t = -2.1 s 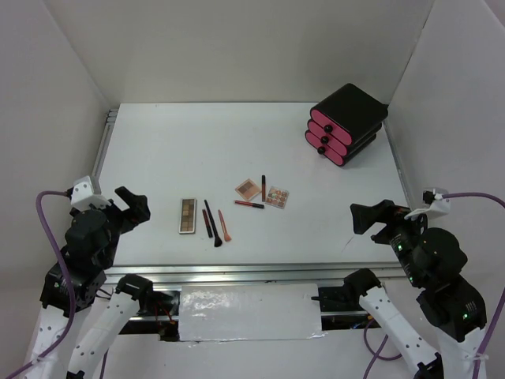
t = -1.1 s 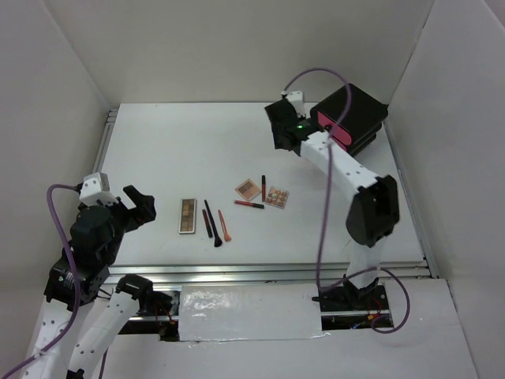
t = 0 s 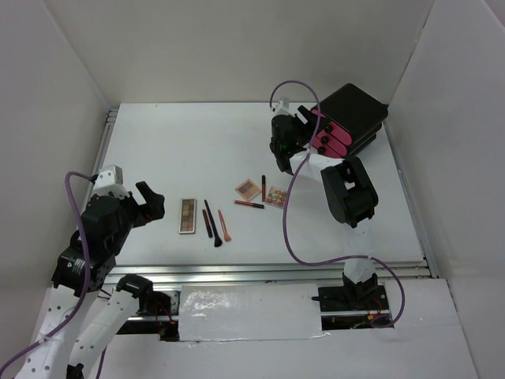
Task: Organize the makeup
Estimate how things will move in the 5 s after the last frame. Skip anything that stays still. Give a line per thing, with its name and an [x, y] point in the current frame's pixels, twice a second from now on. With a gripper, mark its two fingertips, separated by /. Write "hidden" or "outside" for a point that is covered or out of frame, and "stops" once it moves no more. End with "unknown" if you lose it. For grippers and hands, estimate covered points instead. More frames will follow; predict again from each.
pink top drawer: [339, 121] [339, 121] [339, 121] [339, 121] [339, 121] [336, 124] [330, 129] [327, 131] stops
robot's right gripper: [318, 129]/[329, 119] [321, 132]/[332, 123] [324, 134]/[332, 127] [326, 133]/[333, 127] [327, 131]/[332, 127] [323, 133]/[328, 129] [315, 141]/[320, 137] [304, 151]/[319, 142] [268, 148]/[288, 143] [257, 172]/[268, 170] [261, 179]/[270, 178]

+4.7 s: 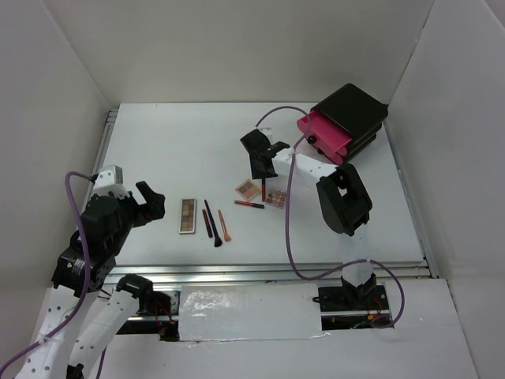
red lip gloss with black cap: [264, 188] [264, 188] [264, 189] [264, 148] [290, 129] [311, 116] hidden hidden [320, 136] stops
robot's right gripper: [260, 176]/[269, 175] [261, 183]/[269, 182] [264, 182]/[266, 182] [260, 143]/[263, 142] [307, 113]/[309, 112] [319, 107]/[321, 105] [317, 121]/[323, 117] [308, 106]/[315, 103] [255, 192]/[260, 186] [252, 211]/[260, 198] [253, 212]/[260, 201]

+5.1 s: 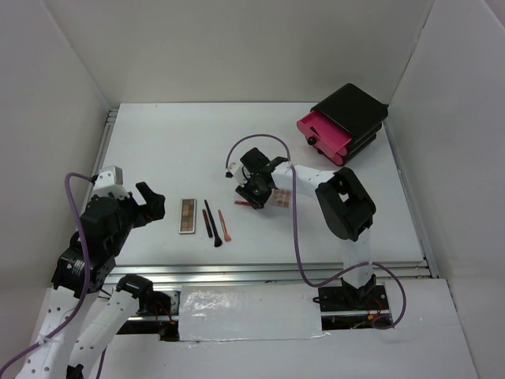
orange-red lip gloss with black cap: [249, 204] [236, 206] [301, 133] [319, 128] [324, 135] hidden hidden hidden hidden hidden hidden
dark red lip gloss with black cap: [208, 223] [208, 223] [208, 223] [208, 223] [208, 223] [208, 223] [208, 223] [207, 223] [207, 223] [210, 219] [294, 122]
robot's right gripper: [254, 208]/[257, 203] [245, 212]/[246, 211] [302, 123]/[304, 122] [321, 128]/[323, 127] [319, 126]/[331, 121] [226, 191]/[233, 188] [195, 220]/[204, 217] [202, 221]/[211, 218] [203, 225]/[209, 222] [206, 224]/[209, 223] [288, 118]/[290, 117]

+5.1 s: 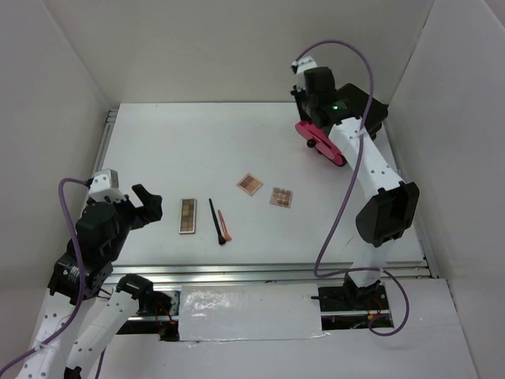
pink top drawer: [325, 133] [325, 133] [325, 133] [325, 133] [327, 131] [335, 124] [340, 121] stops
red lip gloss with black cap: hidden hidden [324, 142] hidden [326, 140] [331, 134] hidden hidden hidden hidden hidden
orange-red lip gloss with black cap: hidden hidden [325, 141] [324, 141] [326, 138] [332, 133] hidden hidden hidden hidden hidden
dark red lip gloss with black cap: [304, 111] [326, 128] [326, 138] [325, 139] [327, 137] [332, 130] hidden hidden hidden hidden hidden
robot's right gripper: [302, 110]/[305, 109] [326, 128]/[329, 127] [312, 121]/[337, 111] [291, 153]/[291, 153] [317, 153]/[317, 153] [329, 143]/[329, 143] [338, 138]/[338, 138] [342, 133]/[342, 133] [321, 145]/[324, 143] [313, 146]/[320, 139] [321, 143]/[329, 135]

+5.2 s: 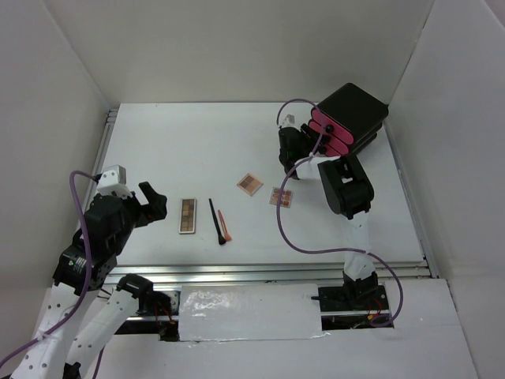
pink middle drawer: [335, 133] [334, 134] [331, 136] [324, 141] stops
black makeup brush: [217, 223] [217, 223] [217, 223] [217, 223] [217, 223] [217, 223] [217, 223] [217, 223] [217, 223] [217, 217] [229, 192]
robot's right gripper: [322, 144]/[329, 137] [324, 140]/[328, 136] [318, 144]/[322, 140] [309, 150]/[313, 146] [303, 159]/[313, 149] [281, 151]/[296, 143] [253, 167]/[265, 163] [214, 219]/[224, 216] [209, 221]/[217, 219] [214, 223]/[215, 223] [221, 195]/[222, 194]

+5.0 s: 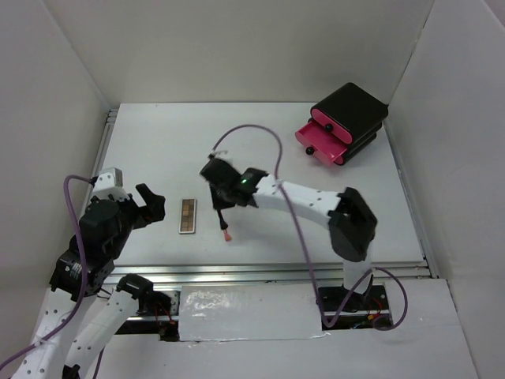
pink middle drawer: [323, 142] [323, 142] [323, 142] [323, 142] [323, 142] [322, 143] [320, 145] [319, 146] [317, 147] stops
black makeup brush: [218, 207] [290, 141] [307, 141] [309, 142] stops
robot's right gripper: [217, 204]/[219, 203] [299, 132]/[301, 132] [319, 131]/[320, 130] [318, 136]/[320, 136] [320, 138]/[321, 137] [321, 140]/[322, 140] [322, 146]/[323, 145] [322, 148]/[323, 147] [318, 151]/[328, 148] [314, 141]/[340, 136] [245, 170]/[263, 163]

